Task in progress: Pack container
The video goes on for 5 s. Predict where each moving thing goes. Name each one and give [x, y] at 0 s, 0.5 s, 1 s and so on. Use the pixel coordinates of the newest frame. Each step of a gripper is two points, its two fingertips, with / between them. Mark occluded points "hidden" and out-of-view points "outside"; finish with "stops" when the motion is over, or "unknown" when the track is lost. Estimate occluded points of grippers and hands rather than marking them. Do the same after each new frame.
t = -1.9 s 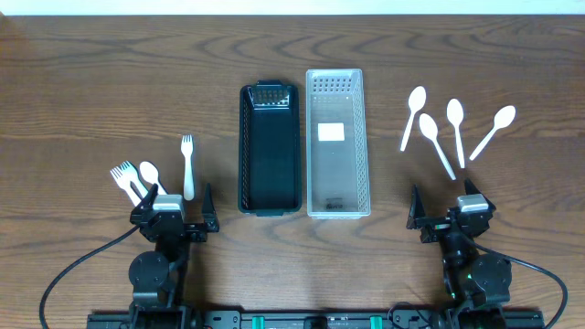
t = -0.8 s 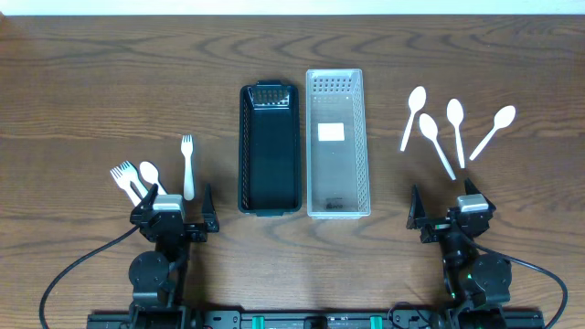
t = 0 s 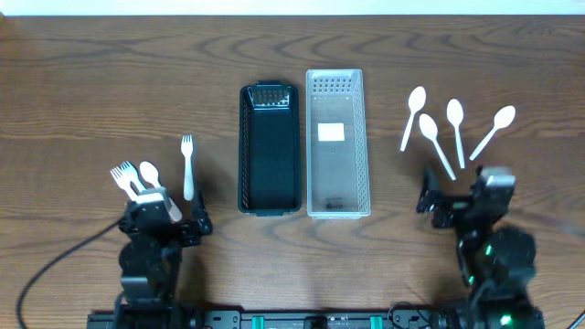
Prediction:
white plastic spoon: [436, 144] [436, 144] [436, 144] [436, 144] [436, 144] [436, 144] [436, 144] [435, 145] [435, 145] [429, 107] [373, 114]
robot's left gripper: [147, 196]/[196, 190] [145, 180]/[195, 173] stops
robot's right gripper: [428, 165]/[478, 166] [414, 121]/[463, 118] [431, 76]/[479, 85] [410, 97]/[452, 104] [416, 135]/[457, 128] [413, 151]/[449, 140] [424, 152]/[454, 144] [433, 154]/[444, 152] [438, 153]/[439, 152] [430, 106]/[431, 106] [348, 95]/[350, 95]

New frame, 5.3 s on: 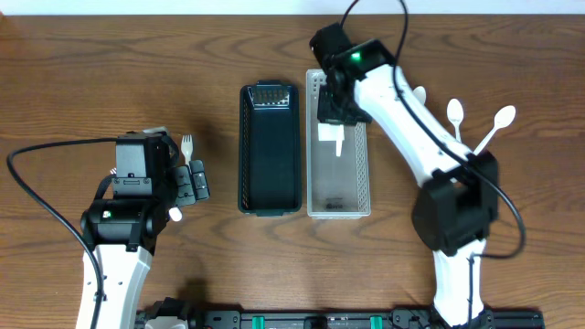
white plastic spoon: [339, 119] [337, 131] [335, 138] stops
white plastic spoon: [412, 116] [412, 116] [412, 116] [412, 116] [412, 116] [412, 116] [412, 116] [412, 110] [395, 83] [348, 118] [326, 150]
robot's right gripper: [341, 120]/[342, 120] [335, 140]/[347, 141] [343, 76]/[382, 82] [419, 73]/[458, 93] [395, 106]/[430, 121] [394, 108]/[425, 121] [409, 113]/[420, 118] [416, 121]/[416, 122] [397, 67]/[398, 67] [345, 128]/[345, 128] [327, 135]/[346, 134]

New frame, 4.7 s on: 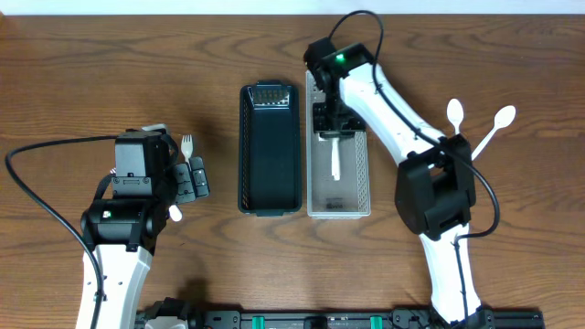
white plastic spoon: [335, 143] [321, 154] stops
white plastic spoon: [457, 131] [457, 131] [457, 131] [457, 131] [457, 131] [450, 134] [424, 115] [362, 90] [338, 134] stops
robot's right gripper: [332, 140]/[341, 140] [345, 102]/[367, 103] [472, 77]/[506, 83] [446, 125]/[475, 128] [447, 135]/[461, 136] [453, 136]/[454, 136] [430, 105]/[431, 105] [356, 99]/[356, 99] [332, 139]/[346, 140] [363, 80]/[386, 84] [533, 91]/[555, 113]

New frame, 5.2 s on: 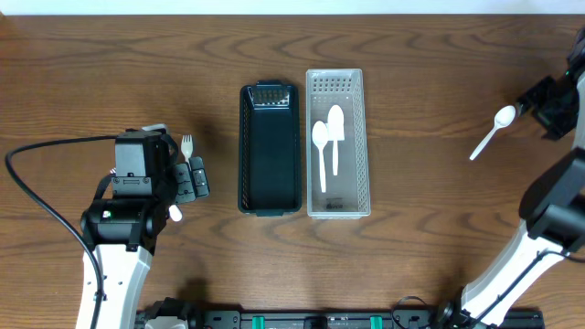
white plastic spoon: [494, 131] [494, 131] [494, 131] [493, 133] [453, 81] [356, 94] [334, 128] [328, 138] stops
robot's left gripper: [149, 174]/[198, 166] [149, 174]/[198, 166] [149, 174]/[198, 166] [148, 172]/[198, 164] [148, 171]/[198, 164] [148, 171]/[198, 164] [149, 174]/[198, 167] [142, 174]/[194, 166] [160, 146]/[206, 141] [164, 148]/[205, 144] [167, 148]/[207, 146]
robot's right gripper: [523, 114]/[543, 135] [488, 123]/[507, 140] [485, 129]/[497, 140] [489, 137]/[490, 138] [455, 86]/[456, 87] [353, 96]/[354, 96] [322, 136]/[336, 135] [355, 72]/[377, 74] [464, 65]/[488, 75] [464, 71]/[489, 80] [464, 74]/[488, 82]

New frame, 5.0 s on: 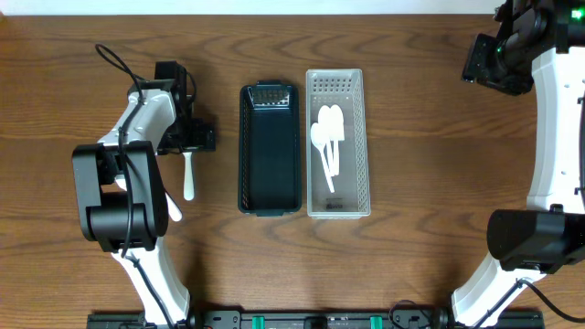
white plastic fork: [187, 167] [187, 167] [187, 167] [187, 167] [188, 170] [189, 172] [195, 163] [246, 140] [265, 153] [260, 162] [260, 162]
robot's left gripper: [167, 147]/[207, 146] [174, 143]/[203, 141] [180, 141]/[209, 139] [182, 147]/[208, 145] [186, 147]/[204, 146] [189, 147]/[197, 146] [189, 150]/[197, 150] [261, 107]/[271, 108] [260, 134]/[276, 136] [250, 127]/[277, 130] [83, 150]/[138, 127]

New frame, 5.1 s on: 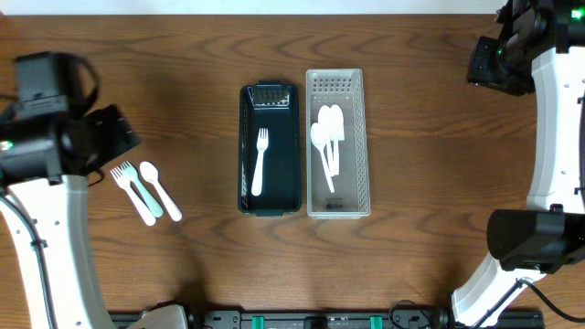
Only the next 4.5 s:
robot's left gripper: [64, 163]/[116, 135] [84, 208]/[125, 178] [129, 184]/[165, 161] [152, 175]/[186, 157] [148, 178]/[183, 159] [149, 182]/[183, 163] [149, 182]/[183, 163] [146, 170]/[178, 152] [142, 169]/[169, 153] [149, 167]/[163, 158]

